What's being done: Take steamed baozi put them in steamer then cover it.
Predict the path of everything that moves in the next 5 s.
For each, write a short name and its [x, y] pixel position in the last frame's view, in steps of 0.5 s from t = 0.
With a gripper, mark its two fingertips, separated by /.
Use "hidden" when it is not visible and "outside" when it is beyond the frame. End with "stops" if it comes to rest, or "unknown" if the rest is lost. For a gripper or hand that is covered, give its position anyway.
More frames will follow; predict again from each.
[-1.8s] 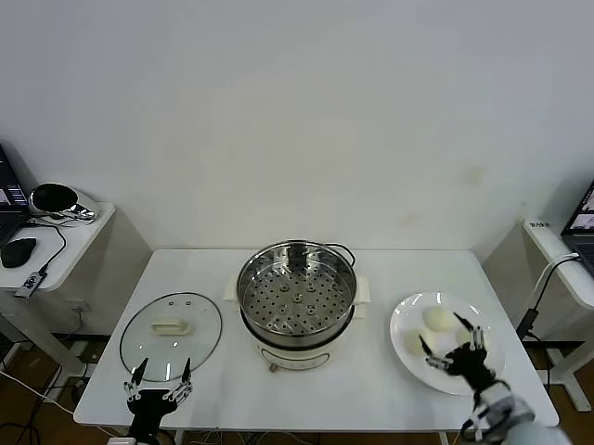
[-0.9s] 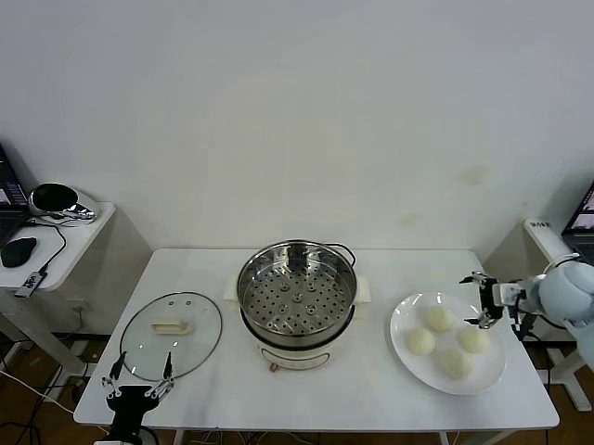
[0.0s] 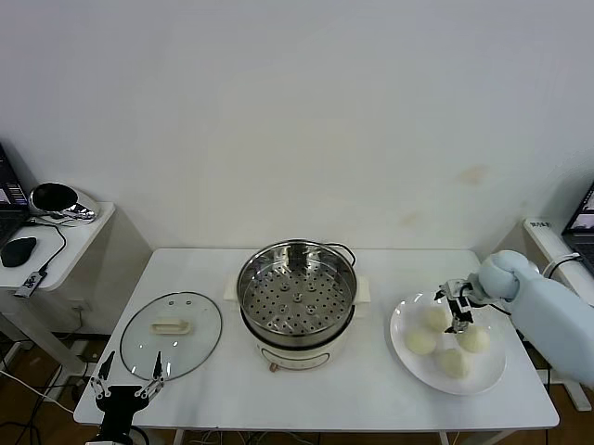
white baozi: [439, 318] [439, 313] [439, 307] [397, 293] [344, 276] [291, 260] [294, 264] [295, 268] stops
robot's left gripper: [115, 352]/[160, 353] [112, 352]/[157, 353] [112, 352]/[158, 352] [120, 347]/[164, 347] [112, 345]/[156, 343] [105, 346]/[150, 343] [103, 344]/[148, 341] [100, 344]/[145, 341] [98, 339]/[144, 336] [97, 332]/[144, 330] [90, 334]/[138, 331]
robot's right gripper: [438, 303]/[446, 333] [438, 309]/[444, 330] [438, 303]/[444, 322] [410, 244]/[416, 264] [326, 225]/[338, 245] [286, 256]/[305, 269] [288, 262]/[309, 269] [284, 262]/[315, 271] [310, 235]/[340, 255] [393, 257]/[411, 290] [427, 304]/[438, 339]

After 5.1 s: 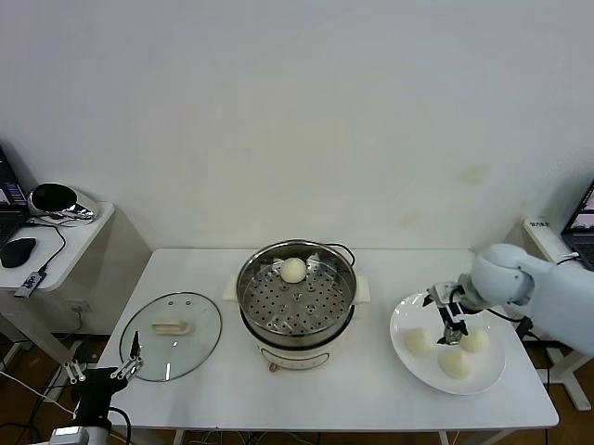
white baozi: [420, 341] [420, 341] [420, 341] [422, 321] [394, 279] [321, 254] [276, 281] [265, 292] stops
robot's right gripper: [429, 309]/[440, 344] [426, 319]/[435, 352] [420, 328]/[427, 354] [424, 321]/[430, 343] [403, 259]/[409, 283] [322, 244]/[327, 269] [280, 271]/[283, 295] [269, 280]/[272, 305] [274, 264]/[277, 297] [344, 249]/[355, 283] [425, 283]/[440, 318]

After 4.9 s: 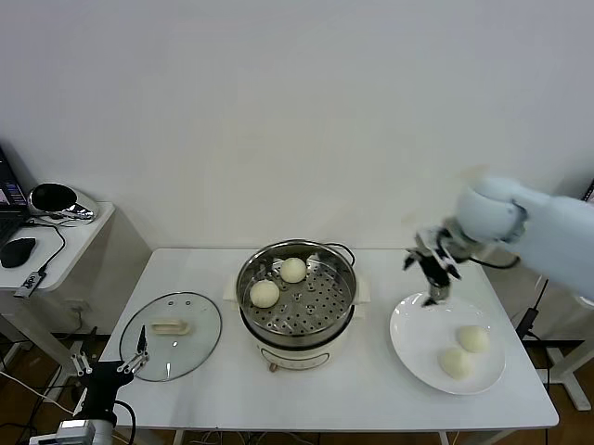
white baozi: [456, 362] [456, 362] [456, 362] [456, 362] [457, 356] [447, 325] [396, 273] [321, 270] [291, 305] [291, 316] [292, 316]
robot's left gripper: [97, 328]/[144, 327] [97, 330]/[144, 330] [94, 333]/[142, 332] [91, 334]/[139, 333] [91, 335]/[139, 333] [93, 332]/[140, 331] [92, 330]/[140, 329] [84, 332]/[133, 329] [78, 333]/[127, 329] stops
robot's right gripper: [412, 274]/[427, 309] [453, 322]/[467, 358] [457, 343]/[471, 379] [456, 348]/[467, 381] [453, 348]/[461, 374] [450, 325]/[458, 348] [395, 249]/[402, 272] [307, 261]/[324, 282] [280, 306]/[303, 318] [282, 314]/[309, 323] [286, 288]/[320, 303]

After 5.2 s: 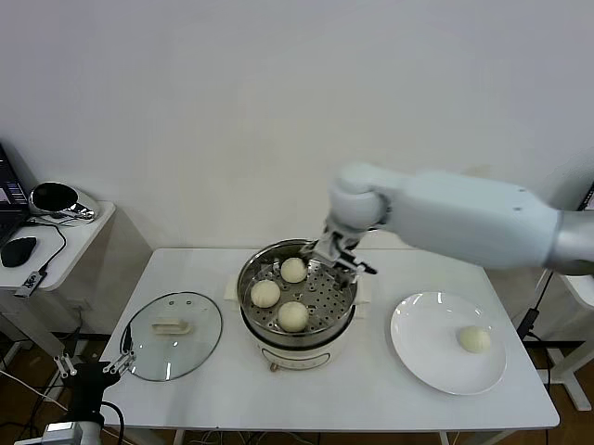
white baozi: [473, 338] [473, 338] [473, 338] [473, 338] [473, 338] [474, 336] [452, 296] [370, 262] [334, 272] [326, 286] [323, 291]
robot's left gripper: [80, 328]/[129, 326] [92, 324]/[140, 324] [99, 328]/[146, 328] [94, 330]/[142, 329] [88, 332]/[136, 331] [88, 332]/[136, 331] [91, 330]/[139, 329] [95, 329]/[142, 328] [89, 329]/[137, 328] [87, 331]/[135, 330] [84, 332]/[132, 330]
robot's right gripper: [311, 269]/[343, 291] [404, 262]/[422, 295] [466, 299]/[477, 334] [488, 325]/[497, 359] [480, 325]/[486, 357] [478, 329]/[482, 351] [462, 293]/[466, 314] [374, 244]/[376, 268] [338, 263]/[340, 287] [332, 276]/[333, 299] [329, 276]/[330, 304]

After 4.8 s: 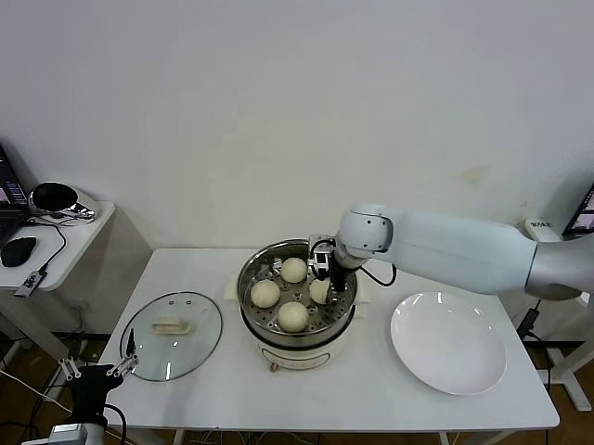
glass lid with cream handle: [171, 337] [171, 337] [171, 337] [171, 337] [171, 337] [171, 337] [171, 337] [171, 336] [170, 336] [164, 336] [135, 322]
robot's left gripper: [84, 332]/[132, 330] [84, 332]/[133, 330] [91, 333]/[138, 330] [102, 341]/[149, 342] [113, 338]/[142, 358] [141, 329]/[148, 353] [162, 311]/[164, 333] [170, 300]/[171, 321] [169, 299]/[170, 312] [166, 308]/[166, 310] [137, 294]/[138, 296]
robot's right gripper: [329, 280]/[331, 302] [329, 267]/[330, 300] [333, 244]/[322, 279] [375, 222]/[344, 246] [492, 272]/[449, 278] [556, 300]/[506, 297] [575, 312]/[523, 306] [580, 319]/[527, 313] [578, 321]/[525, 315] [576, 321]/[524, 316] [564, 316]/[512, 312]

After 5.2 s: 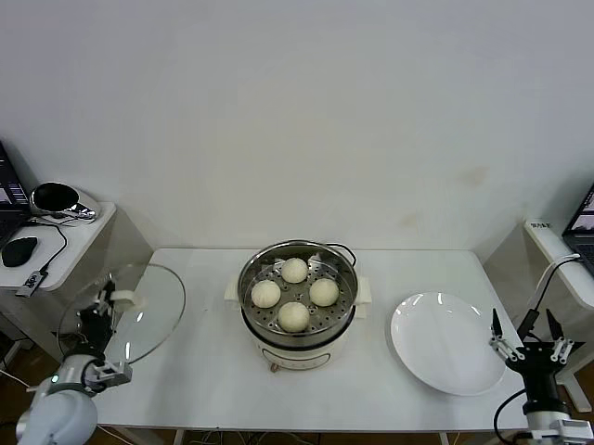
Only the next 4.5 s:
glass lid with cream handle: [122, 315] [159, 291] [228, 275] [272, 277] [291, 282] [296, 287] stops
robot's left gripper: [115, 282]/[117, 285] [139, 256]/[141, 258] [216, 241]/[218, 244] [268, 239]/[269, 242] [289, 246]/[289, 248] [295, 250]/[295, 252] [298, 252]/[298, 255] [290, 250]/[293, 266] [243, 271]/[268, 298] [169, 324]/[214, 333]
robot's right gripper: [554, 314]/[503, 312] [529, 314]/[480, 312] [520, 317]/[472, 316] [513, 320]/[465, 319] [508, 321]/[462, 320] [507, 322]/[460, 321] [505, 322]/[459, 322] [502, 324]/[456, 324] [494, 327]/[449, 328] [470, 345]/[428, 349]

